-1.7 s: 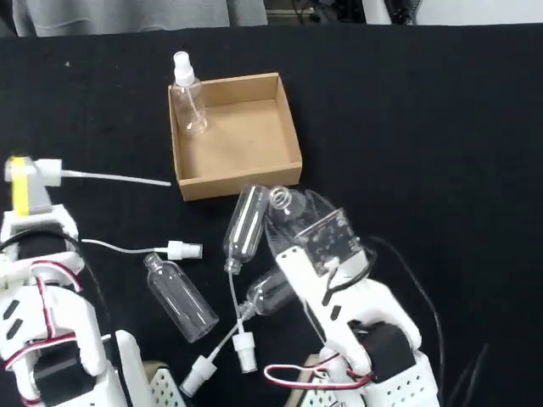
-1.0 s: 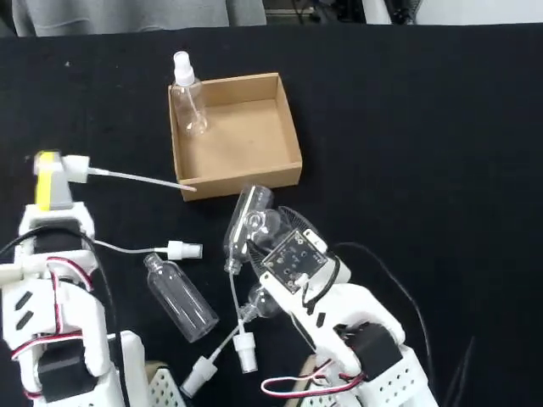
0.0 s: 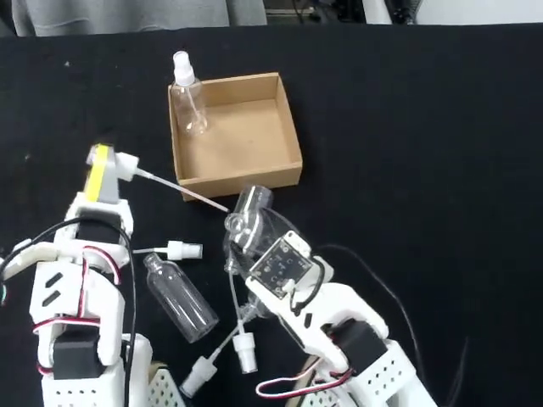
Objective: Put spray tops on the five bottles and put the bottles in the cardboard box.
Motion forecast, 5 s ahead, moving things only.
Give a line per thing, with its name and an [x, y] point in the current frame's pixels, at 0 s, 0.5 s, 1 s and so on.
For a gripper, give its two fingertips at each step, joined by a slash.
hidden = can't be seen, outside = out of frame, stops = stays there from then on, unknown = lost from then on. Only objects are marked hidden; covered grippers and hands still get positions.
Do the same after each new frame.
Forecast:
white spray top with tube: [131, 169] [145, 174] [159, 180] [175, 186] [193, 194] [208, 203] [212, 211] [216, 219] [218, 222] [217, 221] [220, 210]
left gripper: [103, 145]/[98, 158] [120, 150]/[114, 161] [137, 155]/[130, 165] [157, 161]/[149, 170] [183, 171]/[173, 178] [207, 179]/[193, 186] [223, 183]/[197, 192] [239, 187]/[200, 198] [238, 178]/[199, 191] [233, 165]/[194, 181] [210, 156]/[173, 177]

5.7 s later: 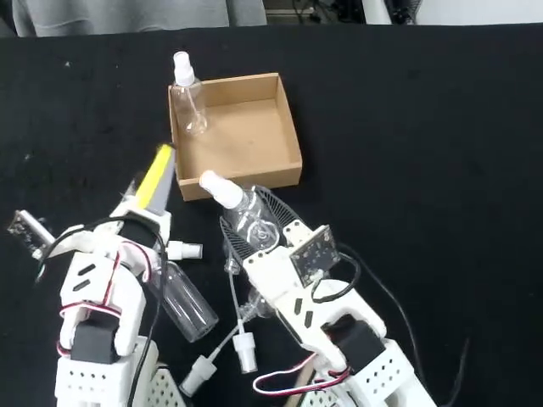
white spray top with tube: [224, 191] [231, 195] [238, 199] [236, 202] [242, 209] [246, 214] [247, 215] [247, 215] [248, 215] [251, 211] [241, 189]
clear plastic bottle: [252, 220] [252, 220] [252, 220] [252, 222] [249, 221] [247, 220] [247, 220] [247, 221] [248, 221] [250, 217] [242, 198]
left gripper: [170, 144]/[138, 175] [201, 167]/[164, 186] [232, 191]/[190, 197] [225, 178]/[184, 193] [225, 180]/[181, 196] [194, 173]/[149, 193] [148, 162]/[105, 190] [119, 184]/[95, 206] [99, 196]/[89, 206] [95, 197]/[87, 203] [95, 197]/[87, 203]
right gripper: [221, 217]/[255, 186] [222, 218]/[255, 186] [224, 220]/[255, 186] [223, 220]/[256, 190] [223, 221]/[257, 193] [223, 223]/[257, 195] [223, 223]/[257, 195] [223, 224]/[258, 196] [223, 224]/[258, 196] [225, 220]/[263, 191] [216, 200]/[255, 170]

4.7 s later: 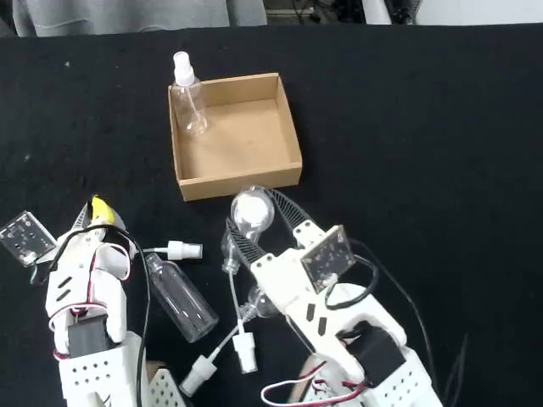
white spray top with tube: [253, 209] [233, 175] [213, 142] [191, 120] [181, 118] [182, 113] [186, 106] [190, 100] [197, 94] [202, 91] [201, 91]
clear plastic bottle: [252, 215] [236, 188] [220, 161] [199, 143] [190, 141] [190, 137] [193, 132] [195, 127] [202, 124] stops
right gripper: [227, 218]/[266, 188] [208, 187]/[248, 158] [190, 157]/[230, 127] [172, 135]/[212, 109] [165, 133]/[204, 110] [167, 129]/[205, 109] [171, 124]/[208, 107] [175, 119]/[211, 105] [178, 122]/[221, 102] [181, 125]/[230, 102] [189, 131]/[236, 106]

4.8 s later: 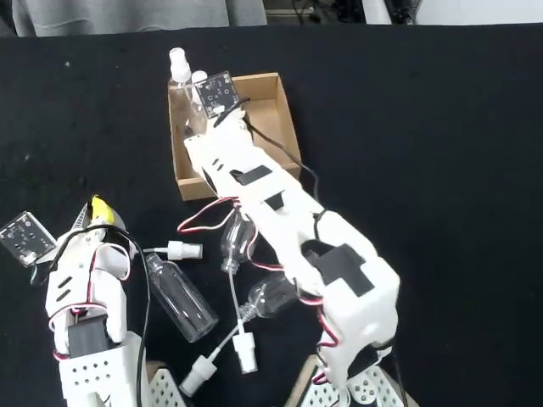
left gripper: [94, 197]/[87, 203] [91, 197]/[84, 204] [82, 199]/[76, 206] stops
right gripper: [184, 126]/[232, 103] [196, 137]/[243, 112] [208, 147]/[257, 124] [228, 185]/[273, 160] [243, 234]/[282, 206] [262, 280]/[287, 246] [277, 310]/[285, 267] [281, 316]/[278, 269] [283, 312]/[274, 269] [285, 308]/[278, 268] [287, 304]/[288, 264]

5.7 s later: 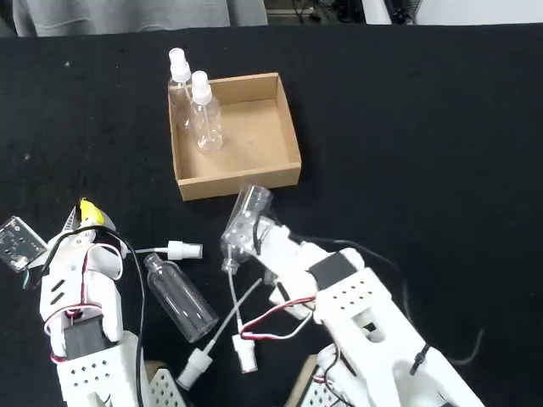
clear plastic bottle: [301, 278] [311, 270] [321, 263] [310, 267] [310, 267] [309, 267] [308, 260] [307, 241] [305, 226] [302, 212] [303, 208]
right gripper: [289, 299]/[301, 259] [297, 287]/[313, 252] [305, 275]/[324, 245] [295, 278]/[314, 249] [295, 278]/[314, 249] [295, 278]/[313, 249] [294, 271]/[315, 242] [294, 252]/[319, 225] [289, 236]/[320, 209] [282, 222]/[320, 193] [279, 216]/[321, 188]

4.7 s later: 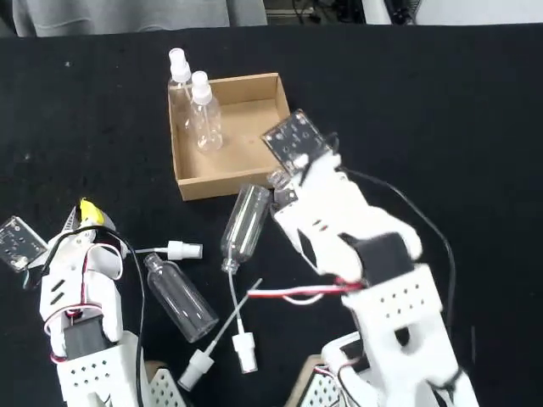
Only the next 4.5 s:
clear plastic bottle: [301, 206] [304, 209] [306, 212] [307, 215] [307, 218] [305, 217] [302, 217] [302, 217] [308, 213] [318, 208]
left gripper: [82, 199]/[76, 206] [84, 202]/[76, 207] [85, 204]/[77, 209] [91, 214]/[82, 218] [96, 225]/[88, 228] [89, 217]/[80, 221] [81, 209]/[72, 214] [117, 229]/[104, 231] [149, 241]/[134, 239] [177, 247]/[161, 241]
right gripper: [279, 217]/[320, 187] [279, 215]/[321, 188] [278, 214]/[322, 188] [279, 215]/[323, 190] [279, 218]/[323, 193] [278, 218]/[321, 193] [277, 218]/[319, 193] [277, 218]/[319, 193] [282, 213]/[326, 190] [292, 205]/[337, 185]

